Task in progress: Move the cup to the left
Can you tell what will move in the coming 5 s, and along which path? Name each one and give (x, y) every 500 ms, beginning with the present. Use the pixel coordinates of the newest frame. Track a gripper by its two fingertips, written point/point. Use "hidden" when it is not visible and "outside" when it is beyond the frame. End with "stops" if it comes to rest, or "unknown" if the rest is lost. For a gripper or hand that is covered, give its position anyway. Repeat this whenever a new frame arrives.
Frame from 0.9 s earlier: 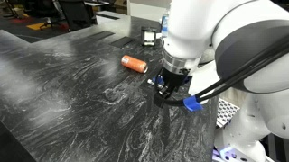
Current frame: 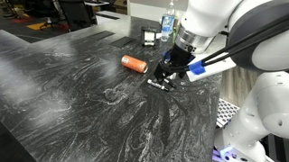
white cup: (170, 70) (170, 70) (170, 70) (170, 70) (170, 70) (168, 70) (166, 68) (161, 71) (151, 75) (137, 80) (126, 84)
gripper: (179, 76)/(160, 81) (186, 62)/(168, 63) (186, 65)/(169, 65) (185, 70)/(169, 71) (177, 75)/(169, 76) (172, 74)/(169, 75) (170, 70)/(167, 71) (167, 70)/(164, 70) (157, 77)/(154, 78) (145, 80)/(143, 82) (132, 85)/(130, 87)

